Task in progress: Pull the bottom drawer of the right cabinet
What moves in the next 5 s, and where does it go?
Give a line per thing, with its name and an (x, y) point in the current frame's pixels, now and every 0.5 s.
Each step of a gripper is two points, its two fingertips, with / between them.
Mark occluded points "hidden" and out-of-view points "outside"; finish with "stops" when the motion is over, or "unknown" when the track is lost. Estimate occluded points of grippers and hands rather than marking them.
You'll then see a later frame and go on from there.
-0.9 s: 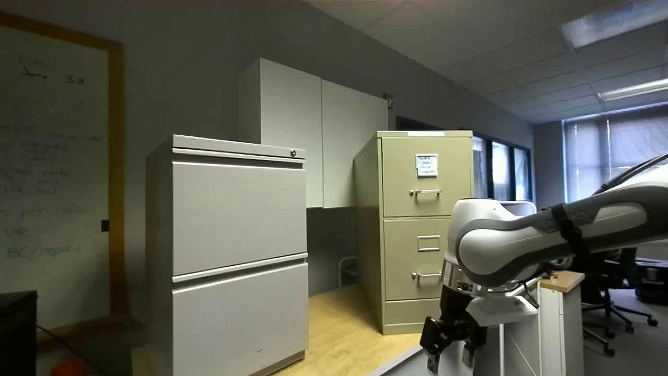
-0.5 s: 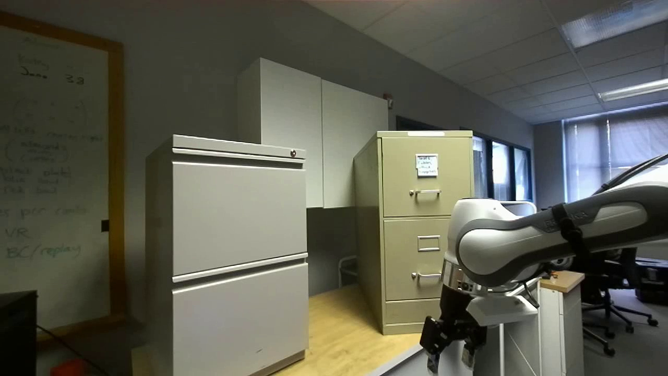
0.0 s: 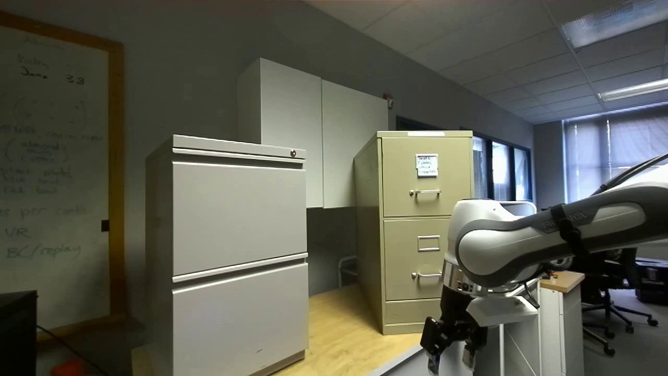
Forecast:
gripper: (466, 364)/(434, 370) (457, 332)/(426, 331) (457, 290)/(431, 286) (436, 261)/(415, 250) (443, 283)/(424, 268) (456, 294)/(439, 276) (450, 282)/(434, 264) (440, 294)/(426, 278) (433, 286)/(428, 280) stops

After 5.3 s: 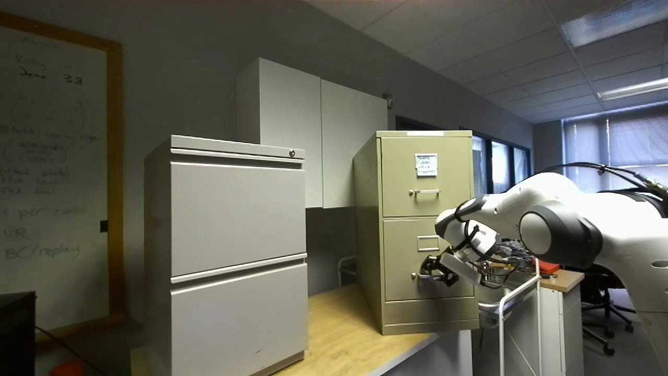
olive filing cabinet drawer: (429, 259) (429, 259) (431, 261) (434, 263) (438, 266) (447, 273) (457, 281) (467, 288) stops
gripper: (431, 282)/(429, 281) (431, 282)/(429, 281) (433, 280)/(432, 279) (434, 284)/(433, 283) (440, 292)/(439, 291) (452, 302)/(450, 301) (465, 315)/(463, 314) (476, 326)/(474, 324) (485, 333)/(476, 325) (508, 342)/(477, 324) (509, 332)/(475, 312)

